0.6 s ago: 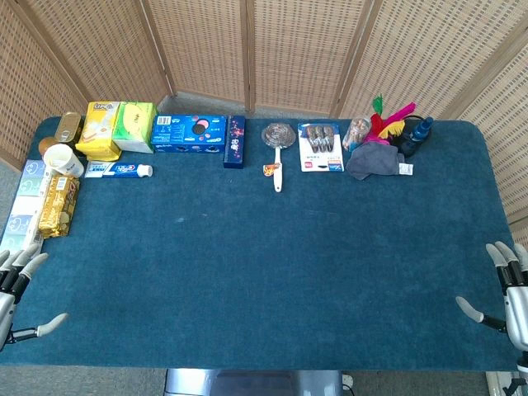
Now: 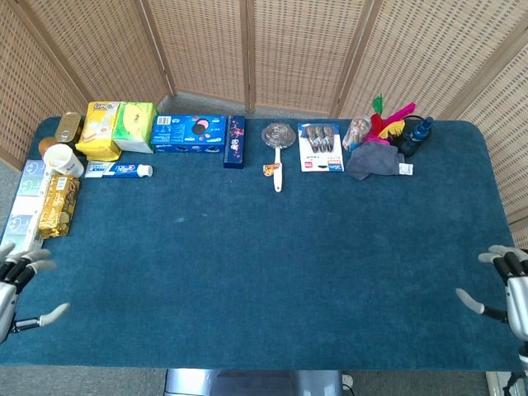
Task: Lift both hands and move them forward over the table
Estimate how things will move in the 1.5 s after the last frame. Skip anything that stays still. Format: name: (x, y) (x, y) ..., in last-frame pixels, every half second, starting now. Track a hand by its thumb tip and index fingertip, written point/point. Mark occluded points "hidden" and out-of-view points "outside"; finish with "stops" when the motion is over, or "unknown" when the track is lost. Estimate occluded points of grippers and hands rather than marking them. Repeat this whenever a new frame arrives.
left robot hand: (68, 304)/(55, 266) (118, 266)/(76, 259) (178, 258)/(146, 241) (199, 259)/(173, 242)
right robot hand: (457, 290)/(479, 258) (418, 251)/(459, 248) (397, 234)/(428, 224) (389, 234)/(410, 221)

